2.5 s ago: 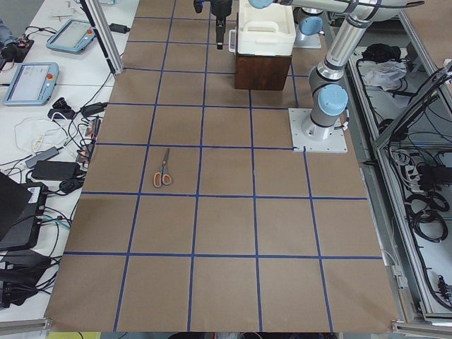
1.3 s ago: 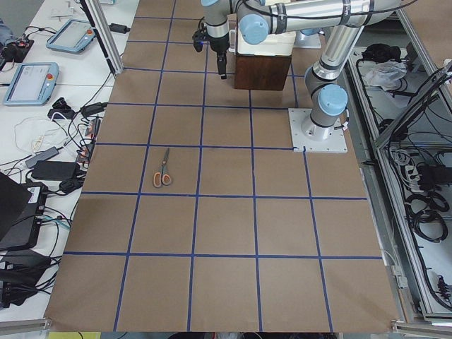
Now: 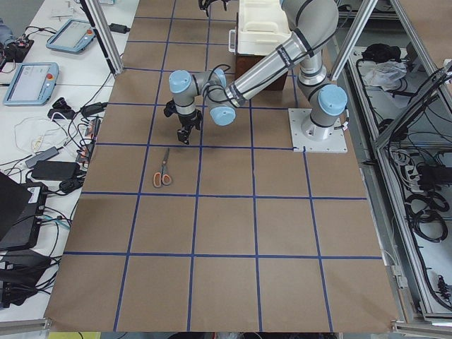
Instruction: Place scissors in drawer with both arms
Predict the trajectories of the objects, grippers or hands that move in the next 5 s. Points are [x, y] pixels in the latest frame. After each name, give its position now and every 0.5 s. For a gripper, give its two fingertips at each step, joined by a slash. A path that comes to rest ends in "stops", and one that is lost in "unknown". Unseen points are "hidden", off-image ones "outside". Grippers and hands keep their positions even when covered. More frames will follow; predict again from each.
orange-handled scissors: [163, 171] [163, 171] [163, 171] [163, 171] [163, 171] [163, 171] [164, 171] [165, 169] [167, 162] [177, 135] [192, 93]
robot's left gripper: [188, 143]/[198, 130] [165, 149]/[184, 145] [156, 157]/[176, 159] [154, 162]/[173, 164] [156, 164]/[174, 166] [157, 167]/[174, 168] [160, 167]/[173, 168] [163, 167]/[170, 168] [164, 163]/[171, 163] [169, 137]/[177, 136] [182, 91]/[190, 91]
robot's right gripper: [209, 16]/[225, 11] [210, 30]/[226, 24] [211, 39]/[227, 33] [213, 44]/[228, 37] [215, 46]/[230, 39] [216, 46]/[232, 40] stops

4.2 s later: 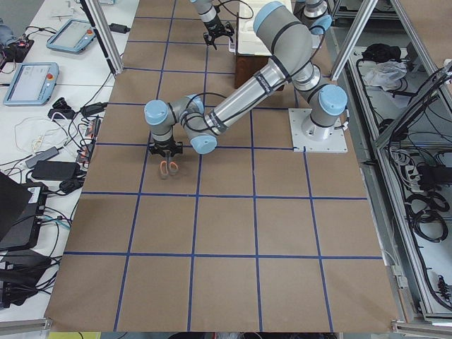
orange-handled scissors: [167, 160] [183, 118] [198, 76] [212, 48] [220, 40] stops
wooden drawer with white handle: [251, 45] [251, 45] [251, 45] [251, 45] [249, 45] [245, 45] [241, 45] [237, 45] [233, 45] [229, 45] [227, 45]
robot's left gripper: [165, 156]/[173, 156] [172, 120]/[180, 119] [192, 73]/[200, 73] [212, 47]/[220, 47] [218, 42]/[227, 42] [218, 42]/[226, 42] stops
robot's right gripper: [218, 49]/[232, 42] [218, 50]/[232, 43] [217, 50]/[232, 43] [218, 50]/[233, 44] [219, 51]/[233, 44] [213, 52]/[228, 45] [209, 51]/[224, 45] [203, 51]/[218, 45] [199, 50]/[214, 45] [196, 50]/[211, 44] [194, 50]/[209, 44]

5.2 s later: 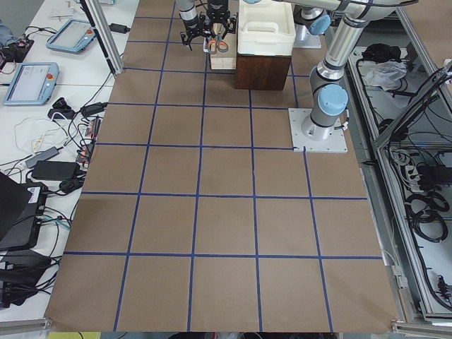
robot's right gripper: [192, 50]/[208, 44] [190, 52]/[205, 46] [188, 51]/[203, 45] [186, 51]/[201, 46] [185, 51]/[200, 45] [187, 44]/[203, 38] [189, 24]/[204, 17] [188, 5]/outside outside outside outside

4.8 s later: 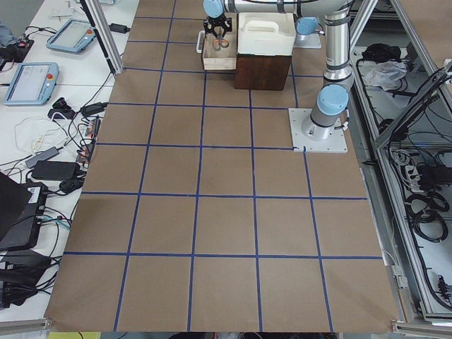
orange-handled scissors: [220, 39] [221, 40] [223, 41] [224, 44] [224, 49] stops
robot's left gripper: [217, 39]/[224, 38] [220, 41]/[227, 40] [222, 41]/[228, 41] [220, 41]/[230, 39] [216, 36]/[231, 34] [209, 27]/[225, 25] [202, 25]/[218, 20] [208, 32]/[219, 24] [212, 33]/[218, 21] [219, 35]/[222, 21] [221, 35]/[224, 21]

